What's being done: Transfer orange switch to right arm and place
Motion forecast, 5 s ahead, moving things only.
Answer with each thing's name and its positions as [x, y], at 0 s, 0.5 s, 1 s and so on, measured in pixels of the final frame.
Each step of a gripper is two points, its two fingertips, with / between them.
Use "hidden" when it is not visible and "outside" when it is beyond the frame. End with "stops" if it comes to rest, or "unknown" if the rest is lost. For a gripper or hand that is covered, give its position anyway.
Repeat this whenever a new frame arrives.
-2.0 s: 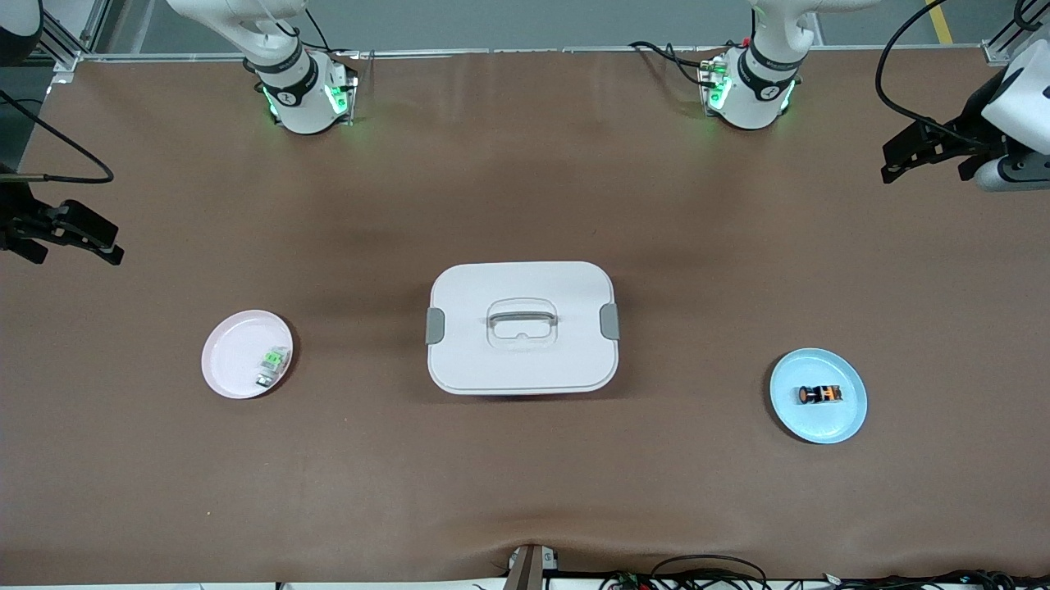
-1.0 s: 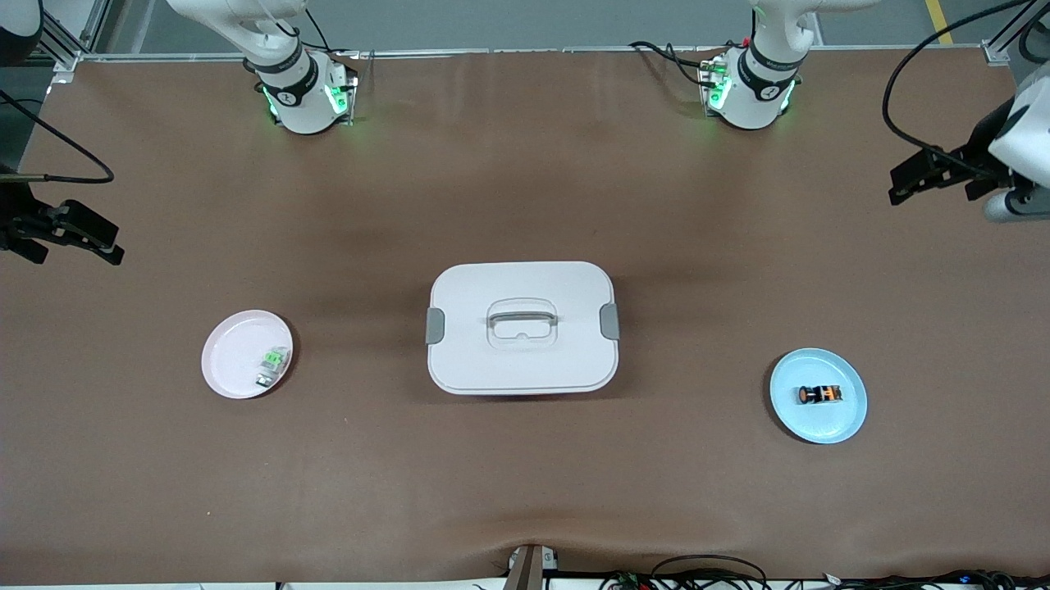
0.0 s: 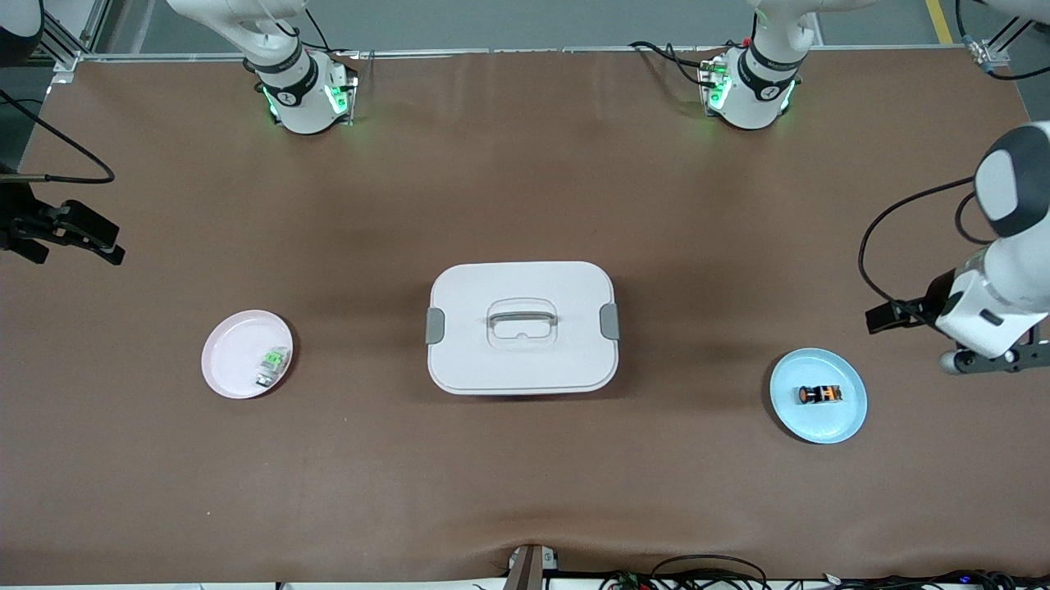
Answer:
orange and black switch: [819, 395] [819, 395] [819, 395] [819, 395] [819, 395] [819, 395] [819, 395] [819, 395] [826, 380] [793, 349] hidden
robot's left gripper: [873, 328]/[932, 322] [838, 364]/[891, 359] [817, 386]/[865, 382] [815, 395]/[861, 390] [807, 400]/[852, 395] [801, 398]/[845, 394] [799, 396]/[840, 394] [802, 397]/[835, 395] [813, 385]/[849, 383] [779, 358]/[817, 356] [702, 344]/[737, 334]

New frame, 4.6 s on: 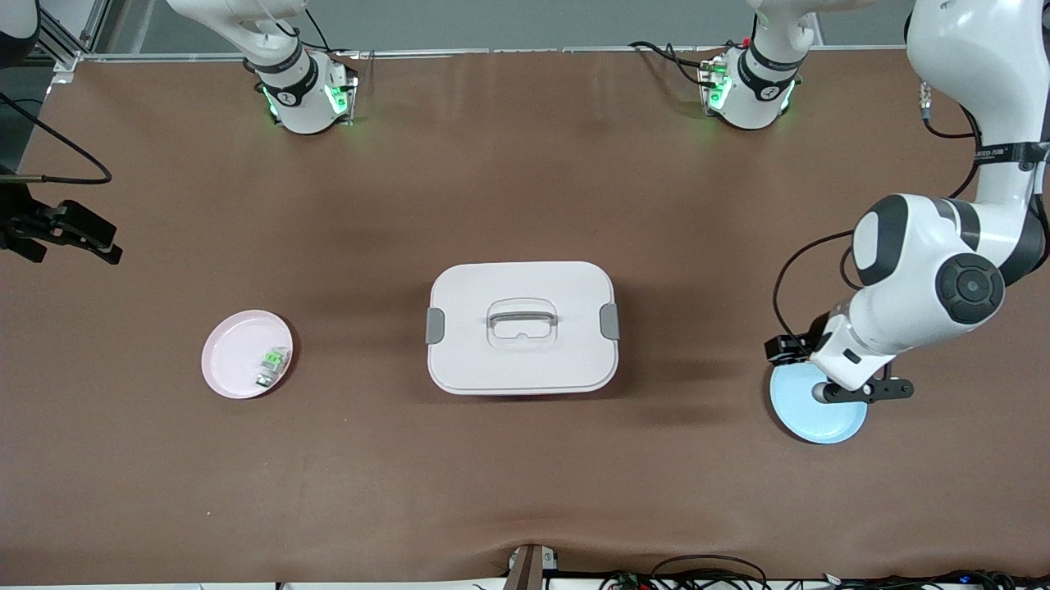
orange and black switch: [789, 346] hidden hidden hidden [481, 221] [469, 211] [475, 218] [497, 241] [504, 247] [503, 240] [501, 234]
robot's left gripper: [771, 356]/[808, 353] [691, 341]/[725, 329] [591, 302]/[620, 279] [513, 273]/[539, 245] [470, 254]/[491, 222] [451, 234]/[466, 198] [453, 237]/[468, 200] [489, 270]/[505, 234] [488, 269]/[506, 233] [487, 267]/[505, 232] [481, 261]/[500, 227]
robot's right gripper: [45, 256]/[115, 258] [48, 256]/[118, 258] [50, 256]/[119, 257] [53, 254]/[124, 250] [72, 256]/[139, 251] [170, 248]/[212, 246] [247, 213]/[276, 209] [363, 182]/[393, 177] [420, 213]/[450, 209] [449, 221]/[480, 221] [480, 229]/[511, 229]

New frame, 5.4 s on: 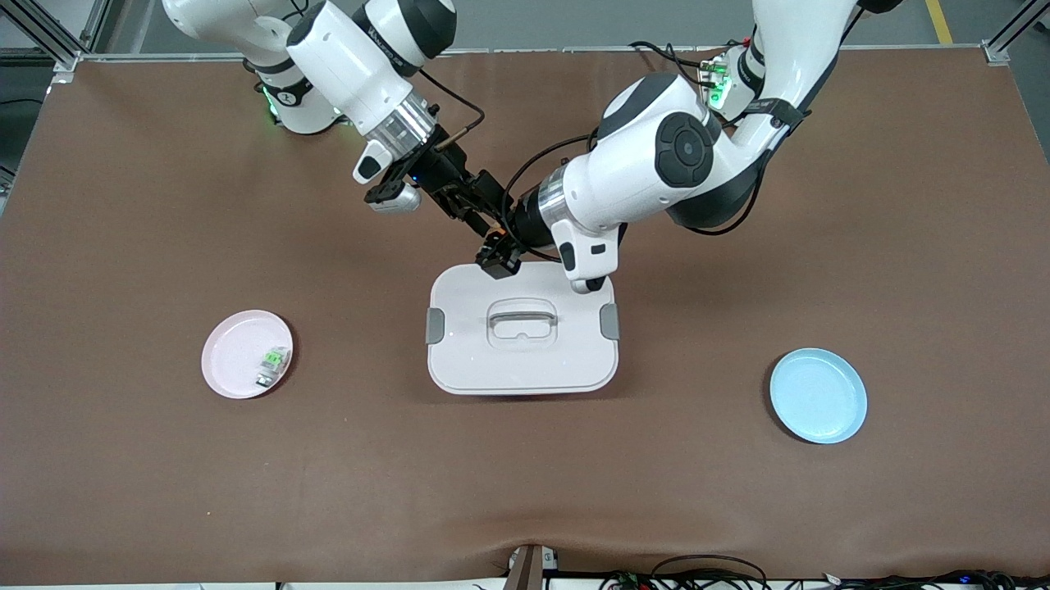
orange and black switch: [500, 231] [500, 231] [500, 231] [479, 244] [458, 257] [436, 270] [363, 278] [276, 273] [231, 277] [216, 285] [201, 293]
robot's left gripper: [481, 261]/[500, 227] [482, 262]/[501, 227] [482, 262]/[501, 227] [485, 270]/[510, 224] [547, 298]/[572, 251] [639, 336]/[670, 293] [749, 352]/[793, 319] [850, 336]/[909, 322] [883, 308]/[948, 298] [891, 278]/[962, 270] [880, 239]/[950, 232]
robot's right gripper: [487, 233]/[518, 233] [501, 239]/[515, 239] [501, 239]/[516, 239] [503, 242]/[517, 242] [491, 248]/[508, 248] [430, 258]/[453, 257] [354, 264]/[378, 260] [265, 262]/[290, 253] [209, 275]/[231, 258] [167, 288]/[185, 266] [168, 306]/[181, 284]

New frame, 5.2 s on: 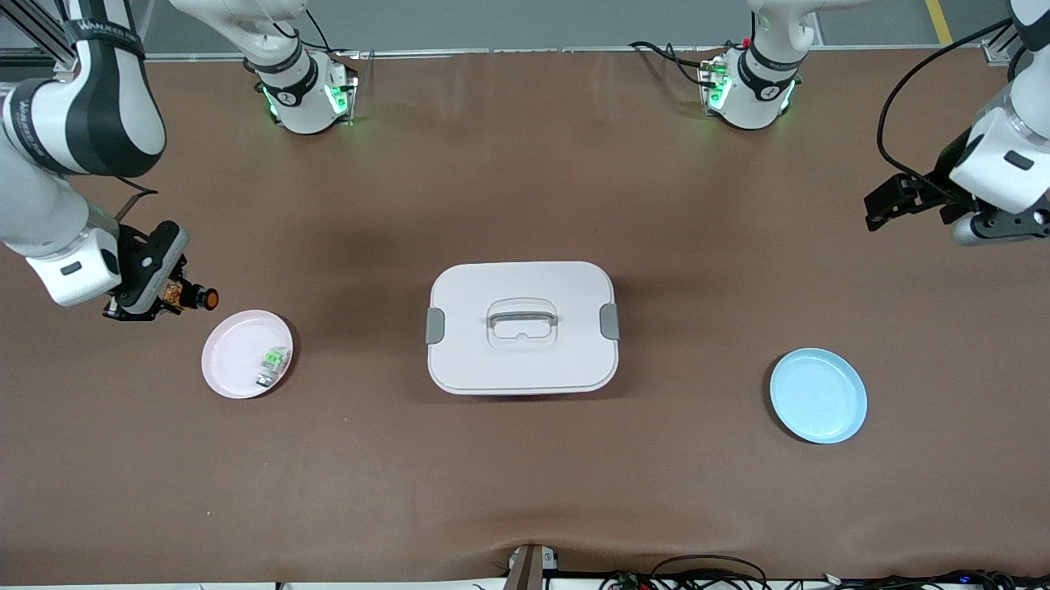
orange and black switch: [195, 297] [208, 293] [224, 295] [226, 306] [226, 319] [232, 336] [241, 343] stops
robot's left gripper: [872, 225]/[940, 218] [875, 205]/[946, 205] stops
robot's right gripper: [175, 310]/[188, 288] [191, 306]/[202, 285] [209, 306]/[219, 287] [205, 315]/[214, 297] [208, 330]/[218, 312] [215, 346]/[224, 329] [228, 353]/[236, 336] [231, 360]/[242, 338] [220, 369]/[239, 329] [188, 364]/[212, 323] [151, 354]/[191, 319]

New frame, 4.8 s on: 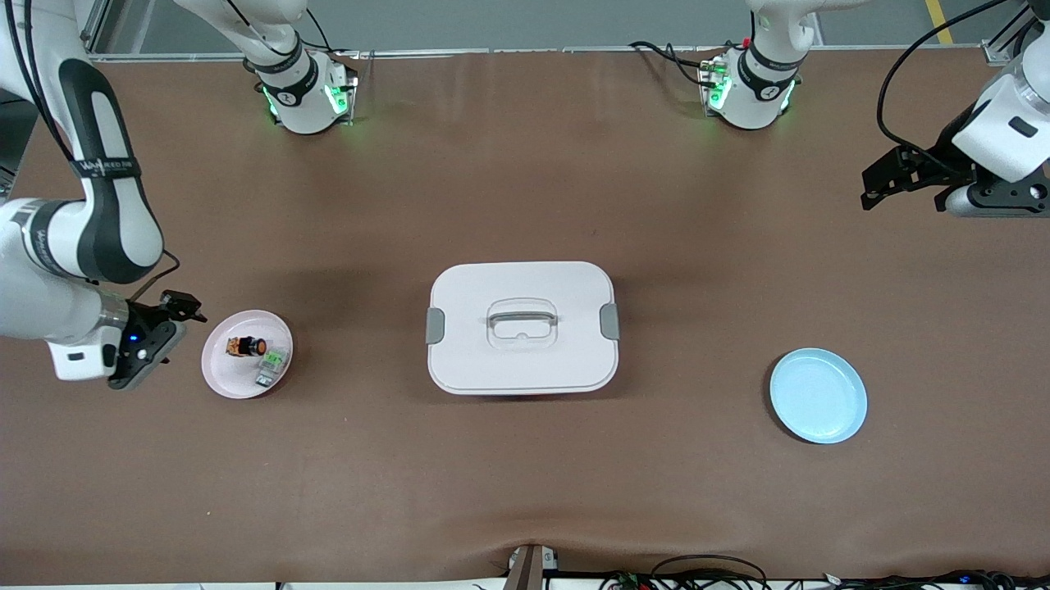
robot's left gripper: [866, 204]/[934, 206] [872, 205]/[939, 206] [885, 205]/[952, 204] [887, 205]/[955, 203] [888, 200]/[956, 199] [894, 199]/[962, 198] [892, 198]/[960, 197] [870, 196]/[938, 197] [871, 195]/[939, 197] [874, 194]/[942, 195] [880, 192]/[949, 193]
robot's right gripper: [166, 357]/[200, 319] [131, 333]/[182, 308] [99, 318]/[157, 305] [59, 304]/[122, 303] [46, 298]/[110, 297] [13, 282]/[81, 281] [2, 255]/[71, 260] [25, 252]/[92, 256] [30, 237]/[94, 243] stops

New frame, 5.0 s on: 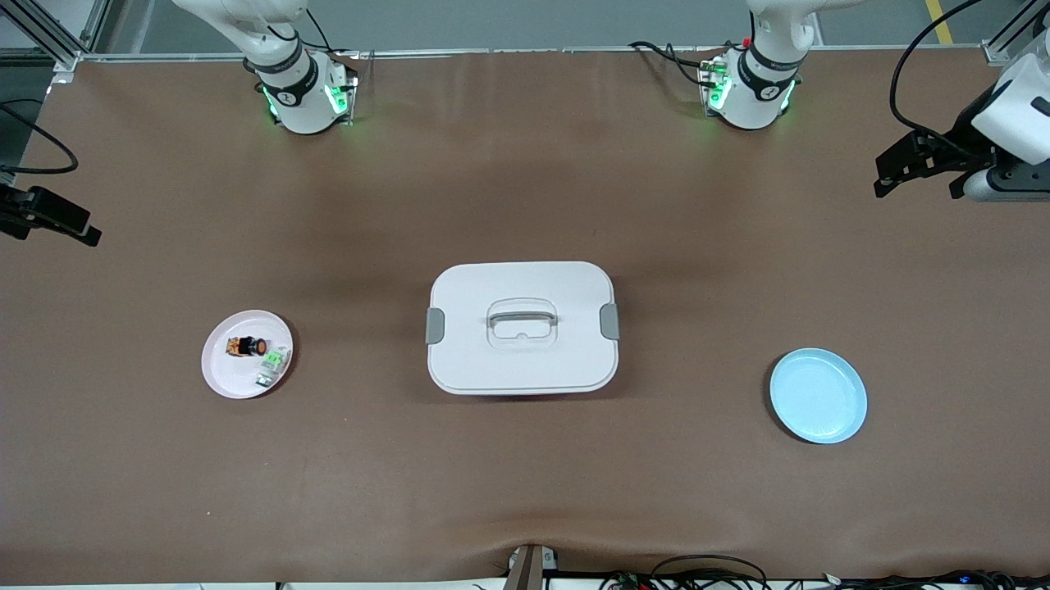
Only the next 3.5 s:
robot's left gripper: [880, 192]/[949, 193] [890, 191]/[960, 191] [893, 190]/[963, 190] [903, 186]/[972, 184] [903, 186]/[972, 184] [905, 185]/[975, 183] [899, 183]/[969, 182] [894, 184]/[964, 180]
robot's right gripper: [30, 233]/[95, 239] [33, 233]/[98, 239] [43, 234]/[109, 238] [48, 233]/[114, 236] [57, 232]/[124, 235] [57, 228]/[124, 231] stops

